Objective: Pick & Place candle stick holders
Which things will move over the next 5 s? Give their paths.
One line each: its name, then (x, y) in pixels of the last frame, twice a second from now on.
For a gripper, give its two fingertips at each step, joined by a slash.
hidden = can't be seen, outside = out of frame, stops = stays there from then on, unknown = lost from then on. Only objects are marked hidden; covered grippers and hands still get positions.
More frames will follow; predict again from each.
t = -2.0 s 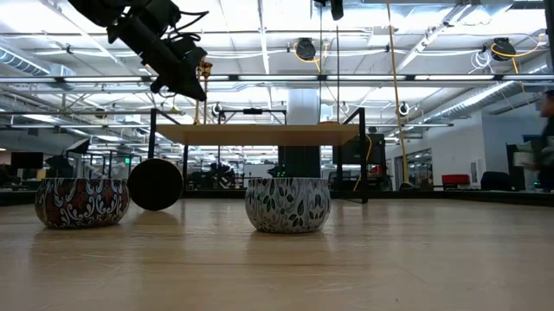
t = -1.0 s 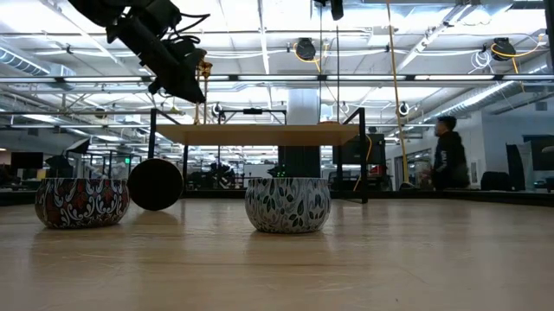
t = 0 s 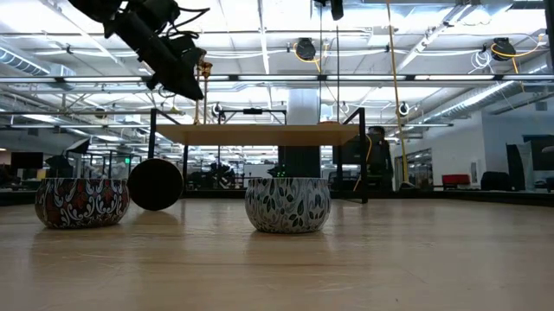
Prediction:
robot's left gripper: (201, 98)/(204, 97) (183, 91)/(187, 89) (151, 65)/(155, 61) outside outside outside outside outside outside outside outside
robot's right gripper: outside outside/(281, 0) outside outside outside outside outside outside/(326, 20) (330, 2)/(315, 61) (373, 128)/(342, 149) (339, 145)/(320, 156)

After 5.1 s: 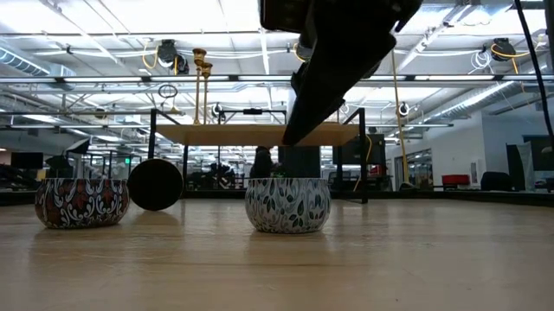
white leaf-patterned candle holder: (287, 205) (287, 205) (287, 205) (287, 206) (287, 207) (287, 206) (306, 175) (274, 92) (307, 93) (322, 106) (327, 108)
robot's right gripper: (335, 146)/(317, 157) (332, 178)/(317, 185) (327, 171)/(314, 184) (335, 219)/(320, 220) (335, 232)/(322, 231) (328, 230)/(327, 232) (318, 186)/(332, 197) (275, 101)/(300, 117) (301, 100)/(323, 106) (316, 108)/(332, 110) (321, 110)/(337, 110)

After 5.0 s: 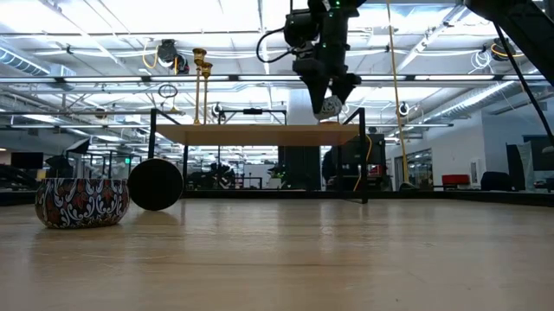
white leaf-patterned candle holder: (327, 108) (328, 112) (328, 115) (329, 119) stops
robot's right gripper: (321, 110)/(337, 110) (319, 112)/(338, 112) (320, 119)/(339, 119) (320, 121)/(340, 121) (320, 121)/(341, 120) (321, 121)/(343, 120) (320, 110)/(342, 110) (319, 80)/(341, 86) (309, 83)/(319, 88) (304, 98)/(304, 98) (312, 101)/(312, 101)

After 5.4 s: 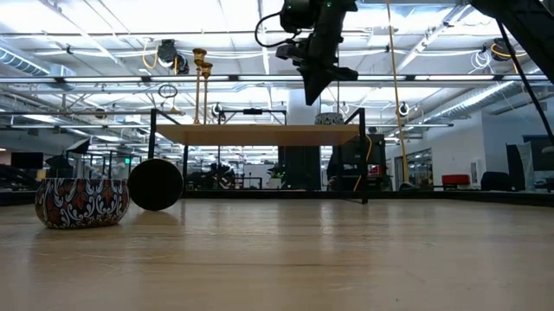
robot's left gripper: outside outside outside outside outside outside outside outside outside (134, 1)/outside (110, 49)/(123, 43)
robot's right gripper: (311, 103)/(311, 103) (307, 116)/(307, 116) (320, 118)/(320, 118) (326, 118)/(326, 118) (326, 118)/(326, 118) (313, 101)/(313, 101) (307, 44)/(307, 44) outside outside outside outside

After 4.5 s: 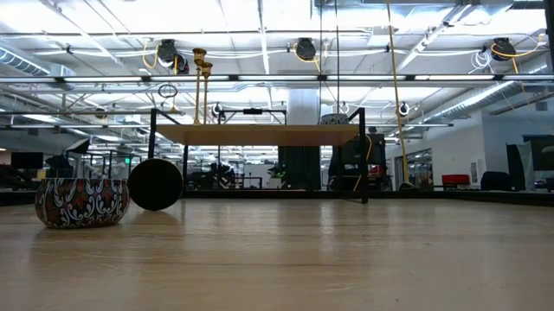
robot's left gripper: (134, 1)/outside (110, 49)/(123, 43) (118, 74)/(155, 45) (200, 26)/outside (189, 57)/(222, 2) (88, 77)/(138, 59) (62, 119)/(128, 113) (53, 158)/(134, 148) (57, 160)/(130, 156) (41, 180)/(117, 180) (49, 184)/(128, 179)

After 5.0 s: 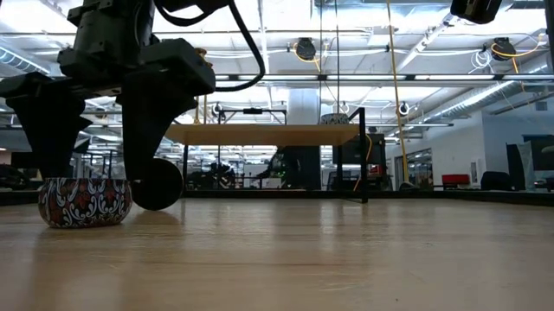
red patterned candle holder: (86, 203) (84, 203) (87, 203) (87, 203) (104, 200) (108, 201) (107, 202) (140, 166) (234, 99) (266, 73) (261, 92)
robot's left gripper: (49, 184)/(128, 179) (28, 198)/(105, 200) (45, 204)/(123, 200) (28, 231)/(111, 232) (70, 223)/(124, 221) (76, 221)/(148, 218) (81, 220)/(138, 218) (104, 195)/(156, 190) (222, 104)/(264, 86) (257, 80)/(285, 60) (248, 100)/(270, 85)

